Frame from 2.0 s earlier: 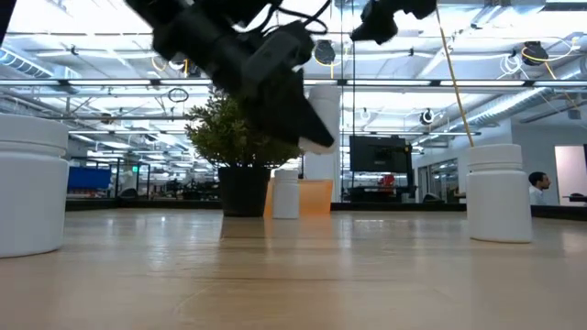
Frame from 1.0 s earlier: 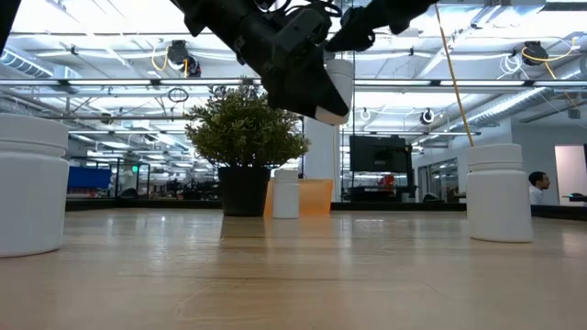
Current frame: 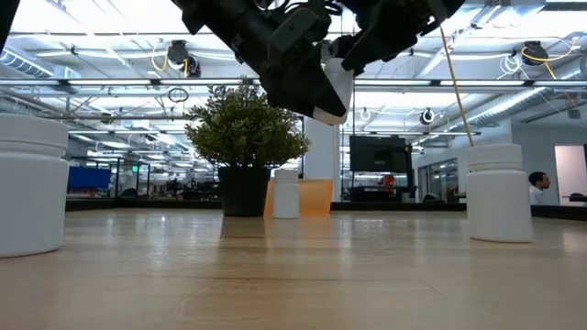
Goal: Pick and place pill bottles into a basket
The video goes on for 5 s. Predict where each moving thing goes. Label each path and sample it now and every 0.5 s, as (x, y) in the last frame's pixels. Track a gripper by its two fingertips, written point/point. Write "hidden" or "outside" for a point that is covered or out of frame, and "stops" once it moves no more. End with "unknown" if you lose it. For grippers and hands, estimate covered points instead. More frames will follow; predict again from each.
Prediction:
white pill bottle: (334, 92) (330, 94) (344, 95) (358, 96) (352, 107) (341, 120) (323, 131) (317, 147) (314, 160) (312, 170) (312, 182)
robot's left gripper: (337, 119)/(343, 112) (333, 123)/(339, 116) (334, 121)/(341, 114) (326, 130)/(339, 118) (315, 128)/(316, 108) (313, 116)/(320, 88) (310, 115)/(316, 86) stops
robot's right gripper: (342, 67)/(320, 83) (340, 70)/(322, 83) (337, 71)/(326, 80) (359, 71)/(349, 78) (358, 102)/(355, 103) (334, 109)/(333, 111) (319, 122)/(318, 123) (316, 147)/(316, 149) (310, 143)/(310, 145) (310, 158)/(311, 160) (313, 176)/(314, 178)

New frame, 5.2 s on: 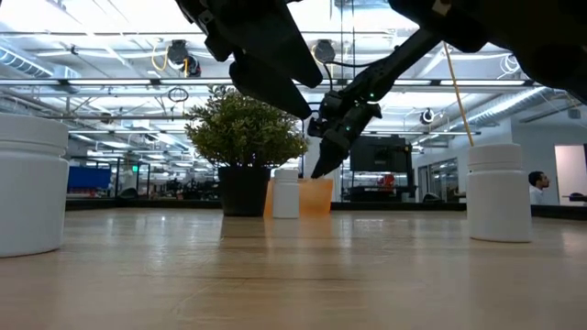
robot's left gripper: (310, 114)/(317, 82) (310, 114)/(317, 81) (310, 114)/(317, 80) (310, 114)/(314, 82) (243, 158)/(218, 149) (237, 168)/(228, 164) (261, 151)/(267, 137) (270, 146)/(282, 119) (273, 146)/(282, 116) (274, 153)/(281, 121) (276, 158)/(285, 129)
robot's right gripper: (313, 177)/(314, 179) (315, 182)/(315, 183) (315, 182)/(316, 184) (315, 153)/(315, 157) (352, 84)/(345, 101) (360, 105)/(348, 127) (332, 147)/(325, 162) (324, 187)/(323, 196) (315, 204)/(317, 209) (307, 198)/(307, 208) (307, 212)/(307, 211)

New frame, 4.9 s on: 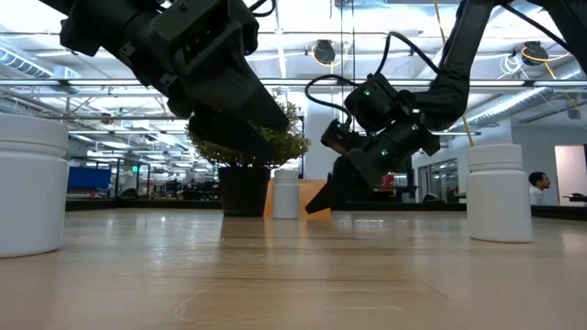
white pill bottle: (285, 194) (285, 194) (285, 194) (285, 194) (288, 192) (292, 189) (298, 150) (305, 112) (312, 73) (294, 76) (276, 78)
robot's left gripper: (277, 155)/(285, 125) (275, 160)/(283, 133) (274, 161)/(282, 131) (275, 160)/(283, 129) (275, 160)/(280, 127) (275, 160)/(280, 127) (291, 116)/(295, 73) (292, 51)/(295, 24) (293, 69)/(296, 46) (287, 74)/(285, 54) (261, 92)/(251, 72)
robot's right gripper: (308, 210)/(308, 211) (303, 209)/(304, 208) (296, 197)/(297, 197) (289, 202)/(292, 202) (280, 215)/(283, 215) (290, 209)/(291, 210) (316, 150)/(313, 155) (323, 118)/(317, 126) (307, 97)/(302, 106) (295, 77)/(291, 88) (253, 108)/(249, 117)

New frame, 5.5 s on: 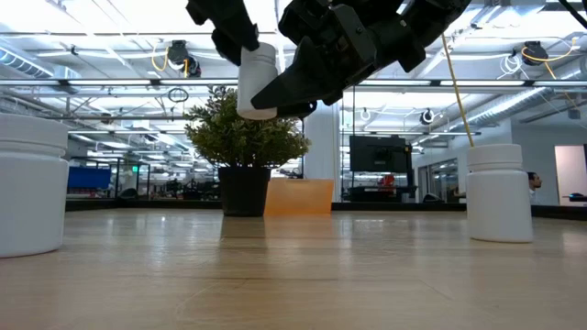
white pill bottle: (258, 81) (260, 85) (261, 88) (261, 90) (261, 90) (261, 90) (263, 80) (270, 50) (270, 53) (273, 87) (279, 117)
robot's left gripper: (267, 80)/(257, 51) (270, 75)/(269, 51) (273, 73)/(274, 51) (271, 73)/(267, 45) (271, 87)/(266, 67) (271, 84)/(268, 69) (271, 79)/(269, 69) (280, 33)/(280, 23) (271, 45)/(274, 41) (274, 75)/(277, 73) (290, 107)/(293, 107)
robot's right gripper: (255, 108)/(251, 117) (256, 112)/(252, 120) (259, 117)/(255, 124) (260, 118)/(255, 125) (259, 116)/(254, 123) (259, 116)/(254, 123) (268, 114)/(256, 128) (312, 182)/(297, 185) (307, 177)/(292, 181) (313, 203)/(310, 197) (326, 194)/(323, 190)

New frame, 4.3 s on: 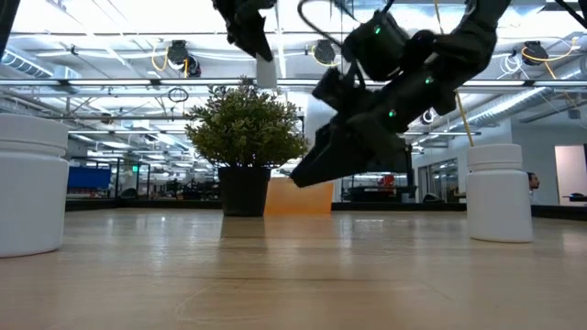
white pill bottle: (266, 71) (280, 108) (279, 124) (279, 129) (282, 138) (291, 153) (297, 168) (295, 180) hidden hidden hidden
robot's left gripper: (268, 62)/(271, 60) (286, 99)/(288, 99) (287, 126)/(290, 126) (293, 123)/(295, 122) (291, 129)/(292, 127) (293, 145)/(294, 142) (303, 158)/(304, 156) (299, 172)/(301, 172) (298, 185)/(300, 184) (300, 185)/(303, 185) (302, 184)/(306, 185)
robot's right gripper: (297, 185)/(293, 179) (324, 199)/(322, 194) (325, 191)/(320, 187) stops

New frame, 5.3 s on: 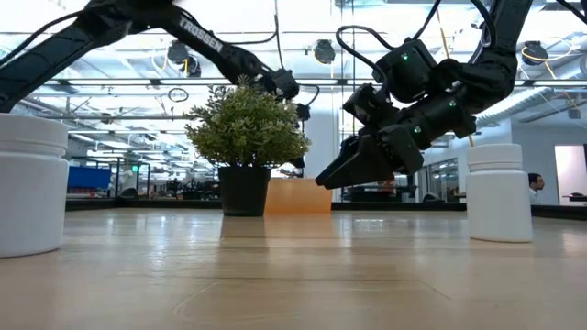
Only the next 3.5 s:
robot's left gripper: (302, 167)/(305, 167) (286, 97)/(287, 93) (256, 15)/outside (254, 51)/(243, 30) (256, 62)/(241, 37) (266, 47)/(256, 24) (261, 54)/(249, 30) (256, 61)/(244, 39)
robot's right gripper: (324, 187)/(317, 184) (320, 166)/(315, 164) (396, 51)/(383, 65) (483, 67)/(455, 88) outside/(527, 123) outside/(518, 134) (543, 104)/(485, 120) (584, 127)/(504, 150)

